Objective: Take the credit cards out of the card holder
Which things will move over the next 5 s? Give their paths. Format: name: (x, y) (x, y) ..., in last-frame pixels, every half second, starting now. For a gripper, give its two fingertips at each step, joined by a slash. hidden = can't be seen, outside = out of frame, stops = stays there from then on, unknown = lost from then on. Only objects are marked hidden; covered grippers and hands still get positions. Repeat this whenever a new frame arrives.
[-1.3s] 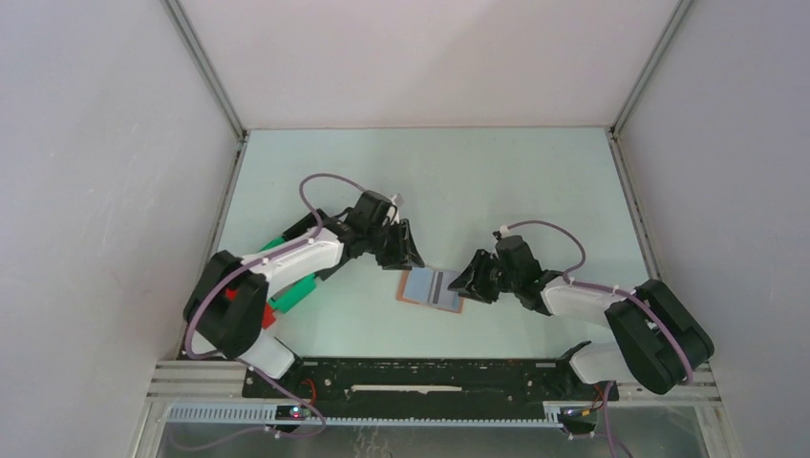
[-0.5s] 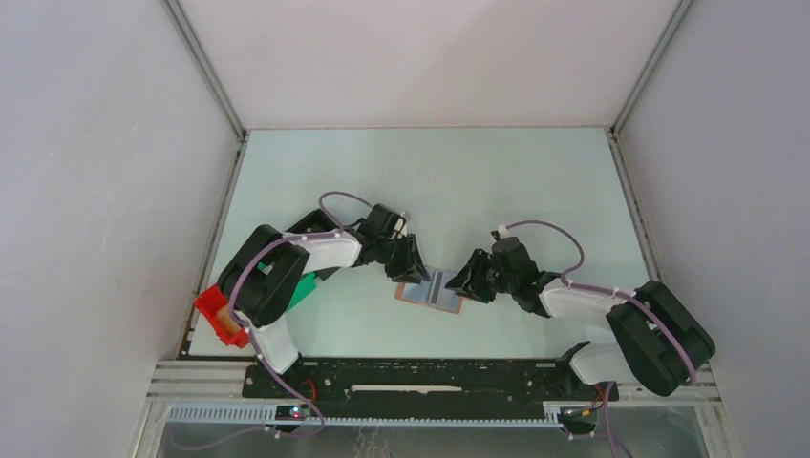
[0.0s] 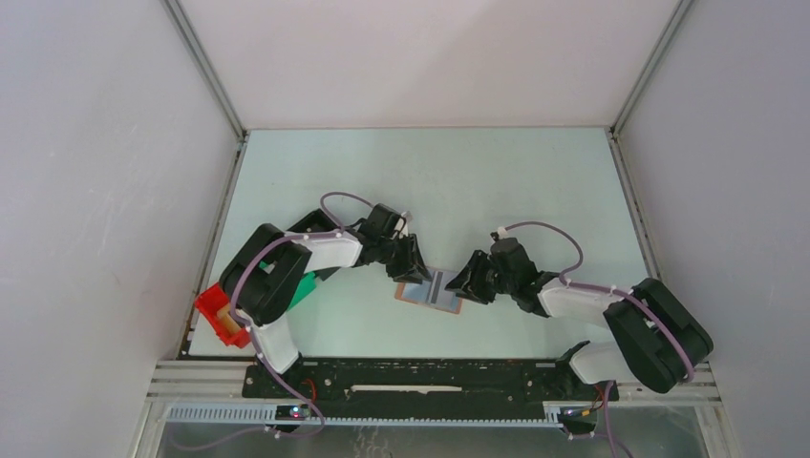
robot's left gripper: (423, 281)/(430, 279) (423, 281)/(430, 279) (423, 281)/(430, 279) (423, 281)/(430, 279) (418, 283)/(426, 281) (404, 273)/(411, 269) (380, 252)/(389, 248) (401, 268)/(410, 265) (403, 280)/(410, 277) stops
robot's right gripper: (447, 287)/(456, 292) (448, 284)/(457, 290) (446, 286)/(455, 291) (442, 284)/(451, 289) (437, 282)/(445, 287) (423, 268)/(431, 272) (402, 266)/(410, 270) (422, 275)/(430, 279) (423, 279)/(430, 285) (425, 283)/(426, 284) (436, 286)/(436, 286)

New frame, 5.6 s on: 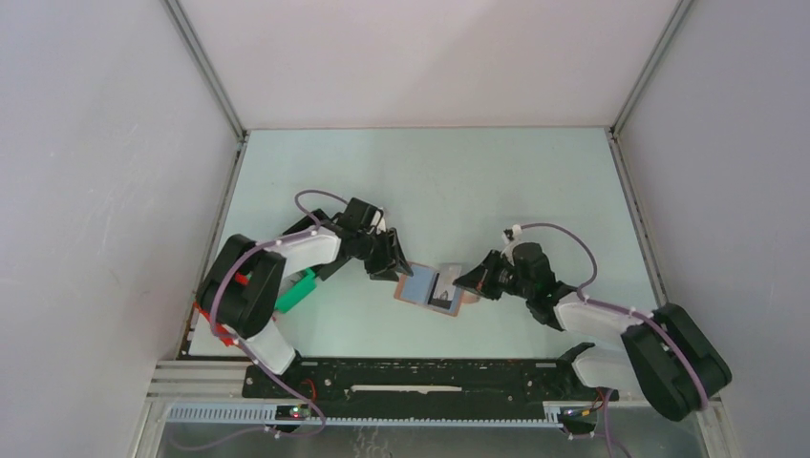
white credit card: (446, 282) (442, 267) (434, 262) (414, 254) (347, 243) (315, 252) (293, 267) (281, 276) stops
robot's left gripper: (400, 278)/(412, 273) (411, 270)/(424, 264) (420, 267)/(429, 261) (426, 263)/(426, 263) (369, 249)/(369, 249) (307, 274)/(307, 274) (284, 269)/(284, 269) (277, 273)/(279, 271) (264, 265)/(273, 255) (377, 257)/(391, 253) (414, 263)/(426, 258)
robot's right gripper: (456, 281)/(456, 281) (451, 266)/(451, 266) (444, 261)/(444, 261) (438, 256)/(438, 256) (452, 245)/(459, 255) (456, 254)/(466, 264) (456, 256)/(465, 267) (456, 257)/(466, 267) (456, 258)/(466, 268) (445, 273)/(457, 283) (446, 279)/(457, 289)

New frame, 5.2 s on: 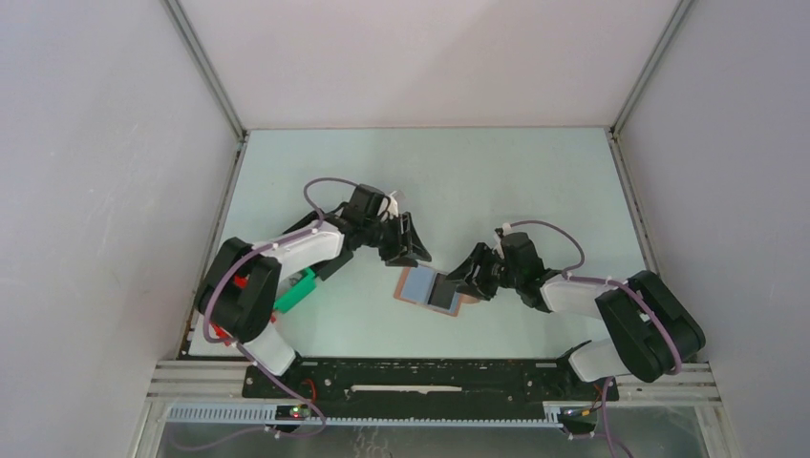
robot's left gripper: (419, 264)/(430, 259) (423, 276)/(433, 270) (422, 282)/(432, 277) stops

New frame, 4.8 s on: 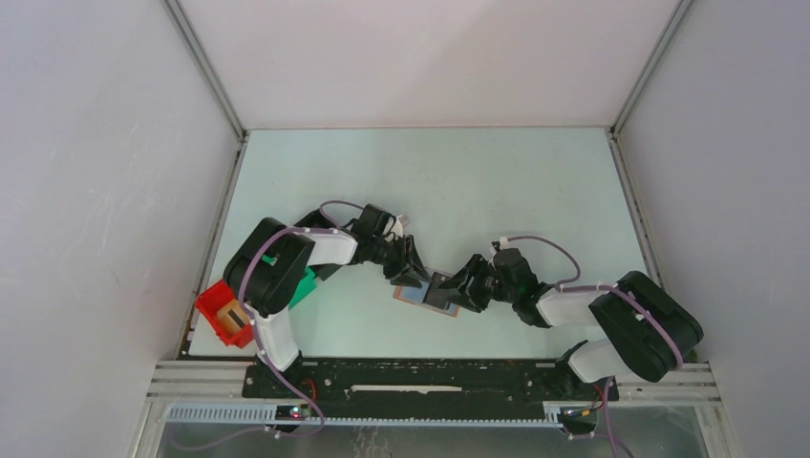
robot's right gripper: (438, 287)/(448, 298) (435, 286)/(444, 296) (441, 277)/(450, 288) (447, 281)/(451, 286) (451, 283)/(451, 283) (457, 282)/(457, 282) (448, 287)/(449, 287) stops

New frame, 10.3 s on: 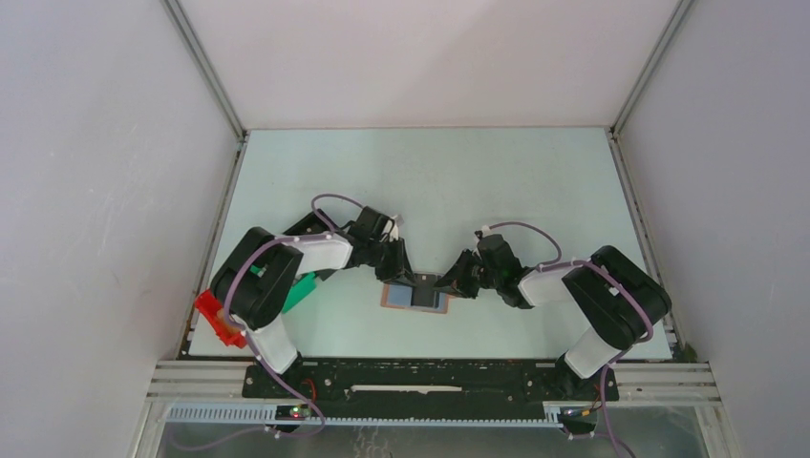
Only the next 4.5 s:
black credit card: (424, 290) (421, 290) (420, 291) (417, 291) (413, 290) stops
robot's left gripper: (414, 284)/(417, 283) (410, 286)/(412, 285) (409, 289)/(410, 288) (411, 290)/(411, 290) (402, 289)/(402, 289) (400, 288)/(400, 288) (403, 287)/(403, 287) (405, 286)/(405, 286) (401, 290)/(401, 290) (397, 292)/(397, 292)

